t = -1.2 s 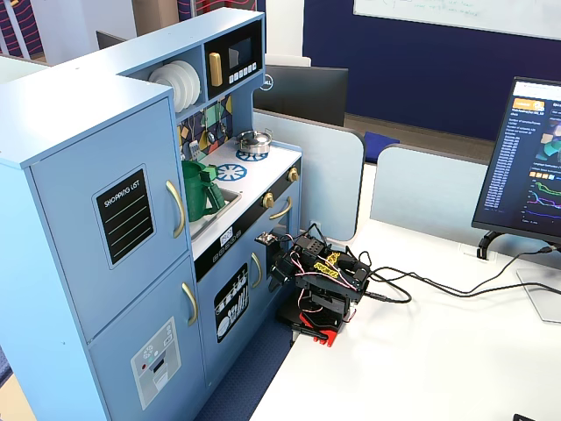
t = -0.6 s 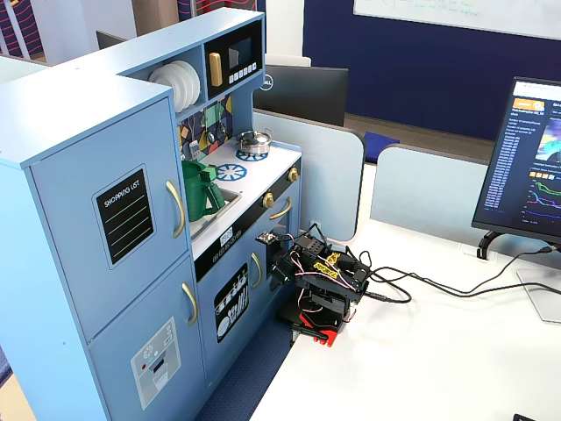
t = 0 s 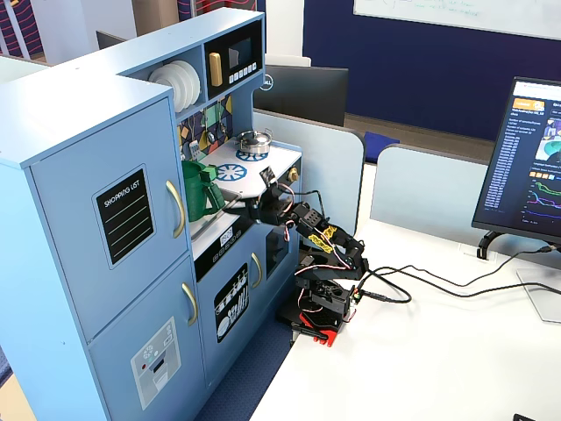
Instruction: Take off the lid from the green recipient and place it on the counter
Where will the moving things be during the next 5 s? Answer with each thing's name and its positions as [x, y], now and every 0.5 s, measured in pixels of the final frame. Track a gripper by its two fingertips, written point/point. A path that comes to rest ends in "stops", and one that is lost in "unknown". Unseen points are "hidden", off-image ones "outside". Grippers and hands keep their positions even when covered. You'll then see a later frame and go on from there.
green lid: [194, 171] [194, 171] [194, 171] [194, 171] [194, 171] [193, 168] [195, 160] [229, 139] [239, 155] [241, 167] [242, 177]
black robot gripper: [223, 210]/[226, 209] [213, 199]/[222, 192] [204, 188]/[218, 175] [197, 181]/[213, 165] [196, 179]/[209, 166] [197, 174]/[208, 165] [200, 165]/[211, 157] [235, 148]/[247, 141] [246, 163]/[257, 157] [245, 173]/[258, 167] [243, 180]/[259, 173]

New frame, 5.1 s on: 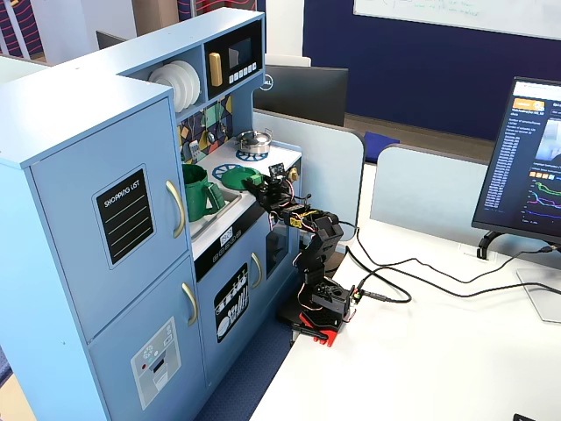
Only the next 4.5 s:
black robot gripper: [243, 182]/[259, 175] [247, 182]/[260, 176] [252, 183]/[261, 178] [247, 216]/[253, 212] [244, 256]/[248, 252] [250, 270]/[254, 267] [257, 278]/[261, 276] [265, 287]/[268, 284] [269, 292]/[272, 289] [269, 292]/[272, 289]

